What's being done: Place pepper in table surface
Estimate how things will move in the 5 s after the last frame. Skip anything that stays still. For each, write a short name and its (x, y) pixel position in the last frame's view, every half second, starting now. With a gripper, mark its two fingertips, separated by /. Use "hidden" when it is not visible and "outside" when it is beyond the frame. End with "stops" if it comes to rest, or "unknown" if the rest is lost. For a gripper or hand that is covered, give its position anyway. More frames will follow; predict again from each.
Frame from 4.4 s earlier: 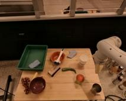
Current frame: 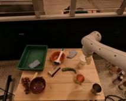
robot's right gripper: (88, 64)/(82, 52) (87, 64)/(81, 53) (87, 65)/(80, 53) (87, 65)/(79, 53) (85, 65)/(78, 54) (82, 66)/(75, 55) (78, 69)/(72, 57) (74, 72)/(70, 59) (72, 73)/(69, 61) (70, 74)/(68, 62) (68, 76)/(66, 65)

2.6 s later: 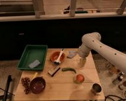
robot's right gripper: (81, 67)/(75, 55) (77, 70)/(71, 58) (74, 72)/(70, 60) (72, 74)/(69, 62) (70, 75)/(67, 63) (68, 77)/(66, 65) (69, 78)/(67, 68) stops

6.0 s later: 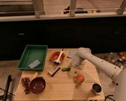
green chili pepper: (69, 70) (69, 70) (69, 70) (69, 70) (69, 71) (69, 72) (69, 70) (69, 69) (68, 68) (67, 67) (65, 68)
robot's right gripper: (70, 75)/(68, 68) (71, 76)/(69, 66) (72, 76)/(70, 66) (71, 77)/(70, 67) (70, 74)/(69, 70) (69, 72)/(69, 72) (69, 70)/(69, 70) (69, 69)/(69, 68) (68, 66)/(68, 66) (67, 66)/(66, 65) (65, 68)/(65, 67)

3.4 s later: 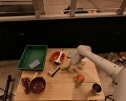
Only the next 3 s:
green chili pepper: (69, 69) (68, 68) (67, 67) (66, 67) (64, 72) (63, 77) (62, 80)
robot's right gripper: (69, 69)/(69, 68) (68, 67)/(68, 66) (67, 66)/(67, 65) (66, 67)/(65, 66) (64, 72)/(64, 72) (63, 78)/(62, 78) (62, 82)/(61, 81)

